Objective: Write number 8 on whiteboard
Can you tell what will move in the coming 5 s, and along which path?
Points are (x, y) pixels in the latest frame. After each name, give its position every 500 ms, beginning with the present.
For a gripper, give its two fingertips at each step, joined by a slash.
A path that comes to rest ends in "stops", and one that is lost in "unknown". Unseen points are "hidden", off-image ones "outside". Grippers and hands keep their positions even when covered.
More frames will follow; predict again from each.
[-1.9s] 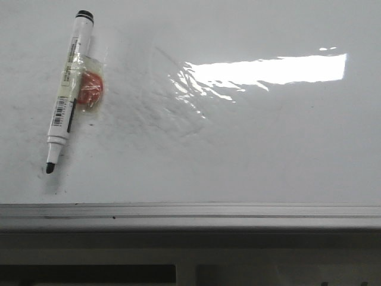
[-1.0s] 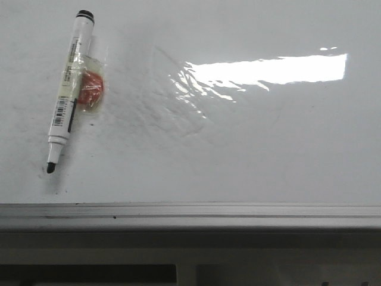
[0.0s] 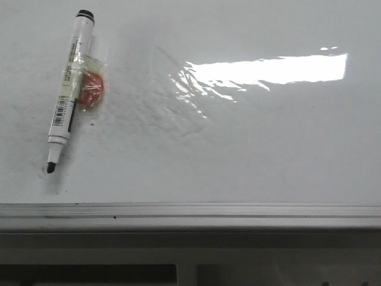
white marker with taped red magnet: (73, 91) (73, 91) (73, 91) (73, 91) (73, 91) (73, 91) (77, 92) (112, 84) (147, 77) (141, 81) (154, 50)
left gripper: outside outside outside outside outside (84, 111)/(68, 106) (89, 109)/(74, 103) (120, 111)/(105, 93) (152, 113)/(136, 83) (150, 119)/(132, 82) (149, 122)/(130, 82)
right gripper: outside outside outside outside outside outside outside outside (179, 21)/(186, 36) (158, 39)/(167, 57) (145, 51)/(155, 70)

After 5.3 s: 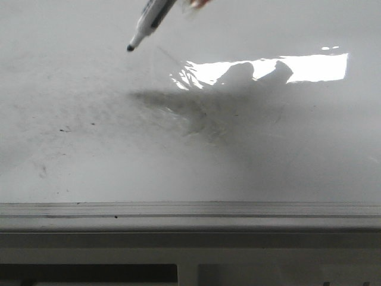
white marker with taped red magnet: (180, 0) (234, 5) (260, 21) (221, 6) (182, 37) (143, 67) (148, 70) (121, 77) (77, 85) (79, 118) (80, 146)
left gripper: outside outside outside outside outside (151, 104)/(133, 80) (154, 104)/(138, 84) (130, 106)/(114, 95) (90, 109)/(75, 111) (97, 106)/(74, 111) (103, 100)/(72, 109)
right gripper: outside outside (274, 0)/(284, 7) outside outside (138, 29)/(153, 42) (143, 32)/(158, 44) (138, 33)/(169, 42) (128, 37)/(187, 41) (130, 40)/(189, 43) (133, 42)/(191, 45)

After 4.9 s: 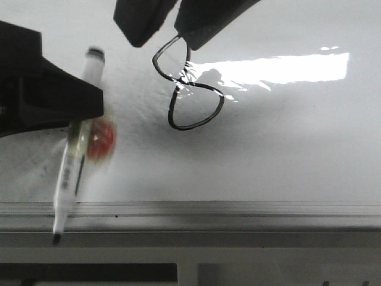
white marker with taped red magnet: (80, 144) (81, 156) (81, 156) (81, 156) (81, 156) (82, 156) (83, 155) (80, 157) (80, 157) (80, 157) (77, 157)
left gripper: (103, 103)/(73, 111) (103, 88)/(71, 99) outside outside outside outside outside outside outside outside outside

